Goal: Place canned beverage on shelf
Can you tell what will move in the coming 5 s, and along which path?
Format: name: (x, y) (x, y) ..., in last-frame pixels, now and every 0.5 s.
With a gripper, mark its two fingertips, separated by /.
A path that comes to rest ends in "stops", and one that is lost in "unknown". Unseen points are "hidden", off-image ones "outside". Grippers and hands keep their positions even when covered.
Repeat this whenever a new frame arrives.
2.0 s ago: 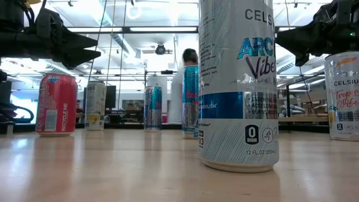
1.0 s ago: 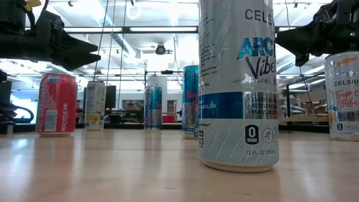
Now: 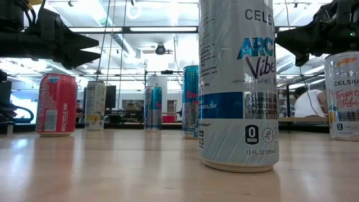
robot's left gripper: (102, 58)/(100, 46) (101, 51)/(99, 36) (103, 46)/(107, 33) (97, 51)/(111, 43) (92, 72)/(108, 70) (93, 81)/(109, 80) (88, 85)/(103, 85) (85, 85)/(99, 86) (69, 72)/(85, 73) (74, 79)/(91, 75) (81, 96)/(99, 90)

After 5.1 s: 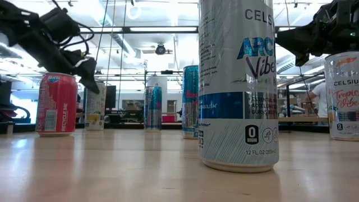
white can with yellow label: (95, 106) (95, 106) (95, 106) (95, 106) (95, 106) (95, 106) (95, 106) (95, 106) (94, 106) (107, 99) (127, 89)
robot's left gripper: (80, 99)/(99, 94) (81, 106)/(99, 100) (85, 104)/(103, 96) (81, 104)/(101, 98) (84, 107)/(104, 101) (84, 108)/(106, 102) (88, 110)/(109, 105) (86, 110)/(107, 106) (89, 109)/(104, 107) (99, 109)/(112, 105) (130, 92)/(139, 85)

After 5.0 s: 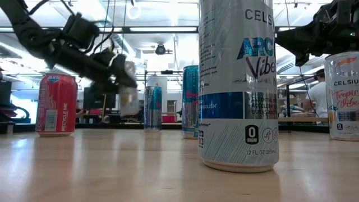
white can with yellow label: (127, 89) (145, 69) (157, 39) (153, 42) (156, 35) (160, 23) (165, 14) (182, 14) (185, 8) (185, 9) (187, 7)
robot's left gripper: (130, 92)/(139, 85) (146, 74)/(153, 69) (160, 47)/(165, 38) (156, 52)/(160, 44) (161, 45)/(164, 36) (166, 31)/(165, 18) (173, 23)/(170, 7) (190, 19)/(188, 3) (192, 15)/outside stops
robot's right gripper: (276, 37)/(273, 42) (276, 37)/(273, 42) (276, 37)/(273, 42) (276, 37)/(273, 42) (276, 37)/(273, 42) (276, 37)/(273, 42) (277, 28)/(275, 33) (282, 13)/(279, 18) (282, 13)/(279, 18) (282, 13)/(278, 20) (284, 8)/(280, 15)

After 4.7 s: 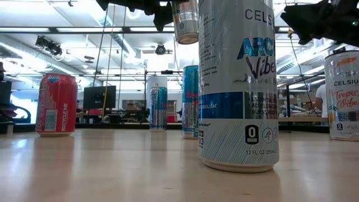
white can with yellow label: (185, 8) (189, 6) (192, 3) (196, 3) (201, 6) (206, 9) (207, 12) (205, 13) stops
robot's left gripper: (192, 15)/outside (193, 12)/outside (194, 5)/outside (208, 4)/outside (214, 17)/(214, 1) (213, 21)/(213, 4) (213, 19)/(212, 2) (212, 23)/(210, 6) stops
robot's right gripper: (283, 10)/(280, 17) (286, 6)/(280, 15) (285, 10)/(275, 26) (276, 24)/(275, 34) (284, 5)/(279, 25) (283, 8)/(279, 29) outside/(268, 16) outside/(243, 2) outside/(219, 3) outside/(202, 4) outside/(201, 2)

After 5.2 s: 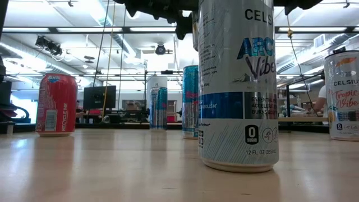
robot's left gripper: (211, 25)/(210, 8) (212, 24)/(210, 6) (205, 23)/(203, 5) (195, 15)/outside (193, 12)/outside stops
robot's right gripper: outside/(201, 3) outside/(204, 1) outside (241, 14)/(246, 19) (240, 42)/(247, 46) (246, 60)/(253, 63) (250, 67)/(259, 69) (253, 75)/(261, 76) (253, 75)/(261, 77) (252, 74)/(262, 76) (253, 56)/(264, 59)

